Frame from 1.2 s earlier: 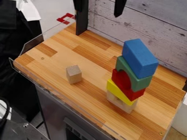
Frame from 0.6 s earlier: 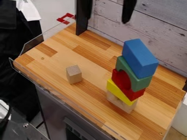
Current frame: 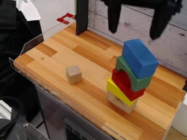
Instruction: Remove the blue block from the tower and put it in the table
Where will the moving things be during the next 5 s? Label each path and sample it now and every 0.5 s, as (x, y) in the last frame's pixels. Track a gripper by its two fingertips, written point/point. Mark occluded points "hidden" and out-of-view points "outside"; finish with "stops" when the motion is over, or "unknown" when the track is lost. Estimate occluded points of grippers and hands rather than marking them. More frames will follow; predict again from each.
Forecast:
blue rectangular block: (140, 58) (140, 58) (140, 58) (140, 58) (139, 60) (136, 53) (134, 38) (118, 37) (93, 44) (73, 50) (76, 52)
black robot gripper: (113, 33)/(154, 39) (118, 41)/(157, 45) (122, 49)/(161, 50) (126, 57)/(163, 56) (128, 68)/(158, 65) (127, 65)/(151, 59) (125, 51)/(149, 43) (112, 48)/(132, 40) (90, 53)/(105, 45) (73, 58)/(84, 49) (75, 61)/(86, 52)

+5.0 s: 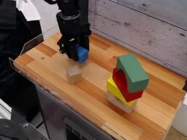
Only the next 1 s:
blue rectangular block: (76, 52) (79, 55) (79, 56)
black robot gripper: (75, 61)/(86, 52) (77, 64)/(89, 55) (71, 54)/(88, 45)

